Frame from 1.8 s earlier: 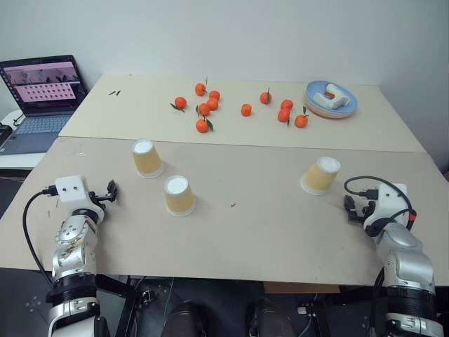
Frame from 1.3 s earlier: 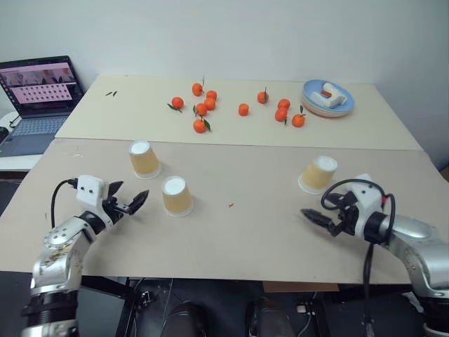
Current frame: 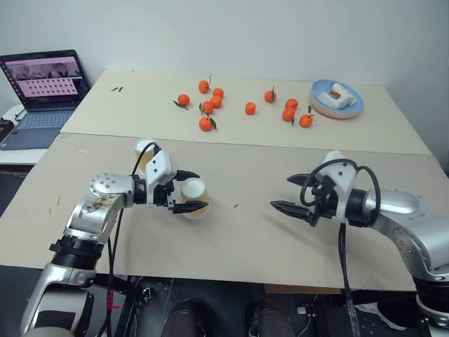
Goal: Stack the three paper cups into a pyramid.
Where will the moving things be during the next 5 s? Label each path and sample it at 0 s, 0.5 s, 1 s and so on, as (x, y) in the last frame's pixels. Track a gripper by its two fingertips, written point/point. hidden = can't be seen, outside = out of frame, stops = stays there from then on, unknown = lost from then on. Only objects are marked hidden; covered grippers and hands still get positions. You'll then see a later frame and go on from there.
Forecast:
yellow paper cup: (195, 199) (198, 197) (218, 198) (248, 200) (250, 200) stops
yellow paper cup: (149, 157) (150, 157) (152, 157) (152, 157) (152, 157) (154, 157) (156, 156) (157, 154) (158, 152) (160, 152) (165, 149)
left gripper: (209, 204)/(201, 177) (208, 201)/(199, 177) (226, 202)/(218, 179) (254, 206)/(250, 181) (239, 184)/(227, 161) (198, 159)/(171, 150) (167, 172)/(137, 170) (162, 154)/(136, 153) (167, 141)/(144, 139) (170, 142)/(146, 138) (174, 139)/(152, 136)
right gripper: (269, 203)/(286, 179) (273, 202)/(290, 179) (284, 195)/(303, 174) (297, 185)/(320, 165) (293, 185)/(316, 165) (278, 183)/(296, 159) (265, 180)/(279, 153) (264, 189)/(279, 162) (265, 190)/(281, 163) (266, 188)/(283, 162) (269, 186)/(286, 160)

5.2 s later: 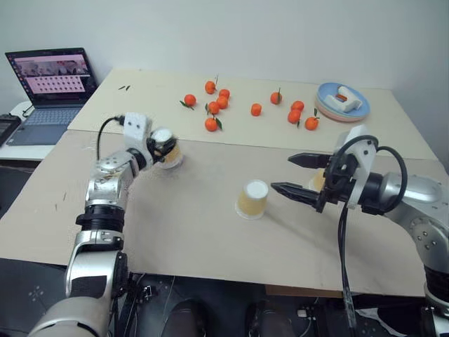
yellow paper cup: (167, 148) (201, 199) (224, 201) (227, 202) (229, 202) (224, 201) stops
yellow paper cup: (328, 180) (323, 178) (329, 181) (329, 181) (330, 180) (325, 178) (317, 176) (319, 173) (321, 173) (269, 117) (246, 164)
left gripper: (175, 138)/(154, 135) (213, 200)/(204, 178) (234, 205)/(228, 182) (231, 203)/(228, 176) (224, 201)/(224, 168) (223, 199)/(219, 165) (217, 204)/(214, 172) (215, 206)/(211, 175) (215, 206)/(211, 174) (217, 210)/(214, 178) (203, 206)/(198, 175)
right gripper: (270, 185)/(288, 159) (272, 184)/(290, 160) (275, 184)/(294, 161) (284, 186)/(303, 163) (301, 193)/(319, 169) (326, 200)/(350, 189) (309, 176)/(333, 168) (307, 163)/(331, 154) (309, 163)/(330, 155) (262, 119)/(279, 80) (238, 171)/(243, 136)

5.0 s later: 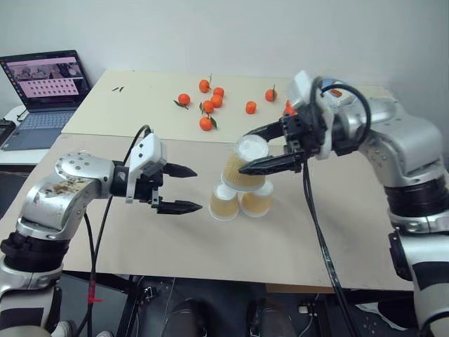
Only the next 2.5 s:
yellow paper cup: (246, 164) (245, 169) (246, 175) (247, 180) stops
left gripper: (203, 206)/(198, 175) (204, 206)/(199, 173) (205, 205)/(199, 172) (204, 201)/(196, 170) (183, 183)/(166, 163) (117, 170)/(85, 173)
right gripper: (238, 171)/(243, 136) (236, 176)/(239, 144) (236, 182)/(236, 151) (241, 149)/(243, 123) (274, 45)/(292, 34) (316, 167)/(344, 164)

